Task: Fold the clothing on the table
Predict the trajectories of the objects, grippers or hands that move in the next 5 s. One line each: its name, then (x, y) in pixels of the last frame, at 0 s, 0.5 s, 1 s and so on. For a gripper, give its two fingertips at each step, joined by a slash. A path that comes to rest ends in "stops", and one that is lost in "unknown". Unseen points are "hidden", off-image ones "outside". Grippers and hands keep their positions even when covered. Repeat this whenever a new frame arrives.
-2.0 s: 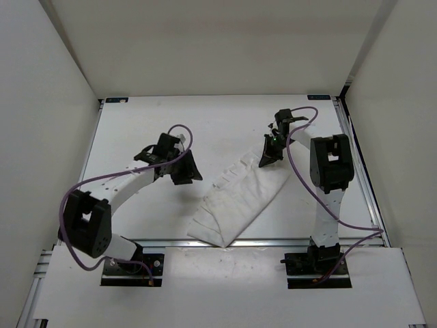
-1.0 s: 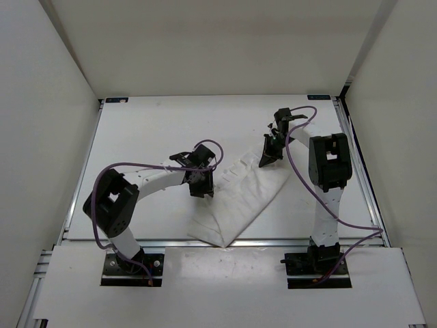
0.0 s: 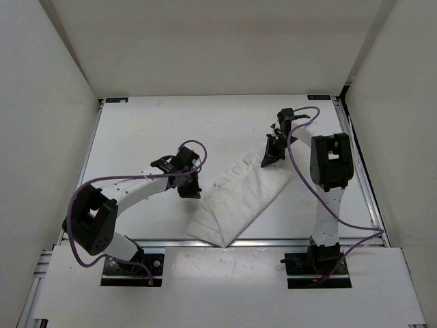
white skirt: (240, 199) (240, 199) (241, 199) (241, 198) (236, 195) (229, 193) (229, 198) stops
robot's left gripper: (200, 197)/(200, 197) (202, 200)/(212, 197) (210, 202)/(214, 201) (213, 201)/(213, 201) (215, 183)/(215, 183) (208, 167)/(208, 167) (193, 181)/(198, 179) (196, 177)/(205, 174) (195, 183)/(203, 181) (198, 184)/(198, 184) (184, 175)/(184, 175)
robot's right gripper: (262, 166)/(262, 166) (263, 166)/(263, 166) (263, 166)/(263, 166) (265, 166)/(265, 166) (260, 180)/(260, 180) (261, 199)/(261, 199) (270, 198)/(270, 198) stops

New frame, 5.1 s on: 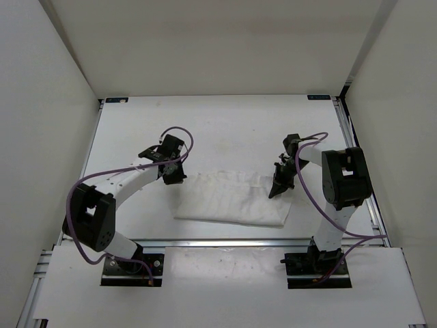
white skirt: (229, 199) (229, 199) (231, 198) (230, 196) (228, 197) (226, 199) (224, 200) (212, 200) (231, 184) (240, 178) (244, 175)
robot's left gripper: (181, 181)/(181, 181) (188, 183)/(197, 180) (198, 187)/(198, 187) (192, 177)/(192, 177) (185, 194)/(185, 194) (176, 193)/(181, 191) (175, 194)/(180, 193) (174, 196)/(179, 194) (182, 170)/(193, 167) (176, 181)/(187, 178) (193, 180)/(204, 178)
robot's right gripper: (270, 197)/(270, 197) (271, 197)/(271, 197) (272, 197)/(272, 197) (271, 196)/(271, 196) (270, 195)/(270, 195) (273, 183)/(282, 188) (265, 200)/(277, 209) (253, 201)/(254, 202) (274, 188)/(274, 188) (284, 182)/(284, 182) (296, 181)/(296, 181)

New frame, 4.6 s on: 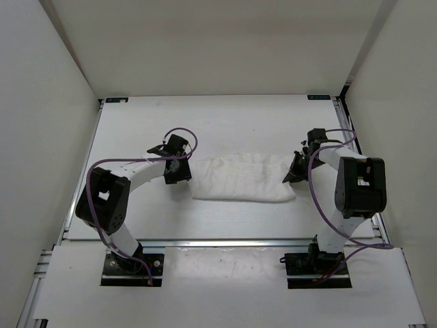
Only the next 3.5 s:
white skirt: (241, 178) (245, 174) (246, 171) (235, 173) (231, 176) (227, 175) (224, 176) (220, 177)
robot's left gripper: (177, 182)/(188, 179) (197, 180)/(207, 178) (208, 181)/(218, 179) (207, 182)/(217, 180) (205, 183)/(214, 181) (181, 178)/(191, 174) (213, 156)/(213, 156) (212, 189)/(212, 189)
robot's right gripper: (285, 182)/(285, 182) (296, 178)/(296, 178) (270, 154)/(270, 154) (229, 166)/(229, 166) (215, 175)/(216, 175) (221, 159)/(223, 164) (241, 151)/(241, 151) (247, 158)/(247, 158)

